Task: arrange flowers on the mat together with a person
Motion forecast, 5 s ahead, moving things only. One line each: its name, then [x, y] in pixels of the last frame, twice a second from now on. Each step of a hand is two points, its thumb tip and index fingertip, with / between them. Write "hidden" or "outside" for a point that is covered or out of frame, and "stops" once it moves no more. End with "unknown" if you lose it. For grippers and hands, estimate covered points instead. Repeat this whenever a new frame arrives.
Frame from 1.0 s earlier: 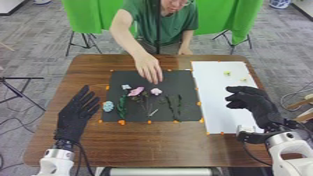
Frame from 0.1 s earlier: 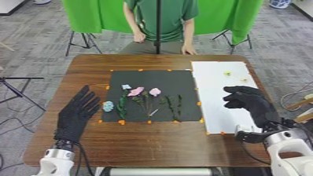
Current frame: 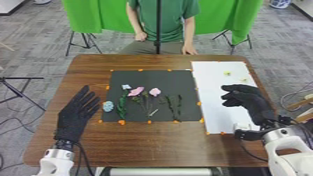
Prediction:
pale yellow flower: [244, 80] hidden hidden hidden hidden hidden hidden [174, 90] stops
right robot hand: [223, 104]/[222, 97] [218, 86]/[215, 68] [235, 80]/[239, 64] [240, 81]/[242, 69] [239, 81]/[240, 71] [213, 77]/[213, 67] [181, 86]/[178, 76] [176, 89]/[173, 80] [176, 85]/[176, 75] [198, 79]/[201, 71] [226, 84]/[227, 75]
human hand on the left: [146, 36]/[144, 40] [146, 37]/[144, 42] [146, 37]/[144, 42] [146, 37]/[144, 42] [146, 37]/[144, 42] [146, 37]/[144, 42] [146, 37]/[144, 42] [146, 37]/[144, 42] [146, 37]/[144, 42] [147, 37]/[145, 42] [187, 40]/[190, 42]

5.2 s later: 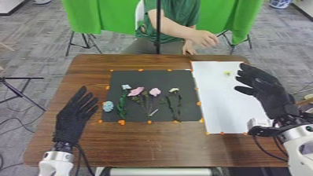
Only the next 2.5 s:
yellow flower: [227, 73] [227, 73] hidden hidden [186, 104] [186, 104]
right robot hand: [235, 88]/[236, 78] [229, 93]/[230, 84] [227, 95]/[227, 86] [226, 95]/[226, 86] [225, 94]/[225, 86] [223, 95]/[222, 88]
human hand on the left: [213, 43]/[219, 43] [224, 67]/[228, 67] [203, 89]/[206, 91] [201, 80]/[204, 83] [202, 32]/[205, 34] [168, 7]/[170, 11]

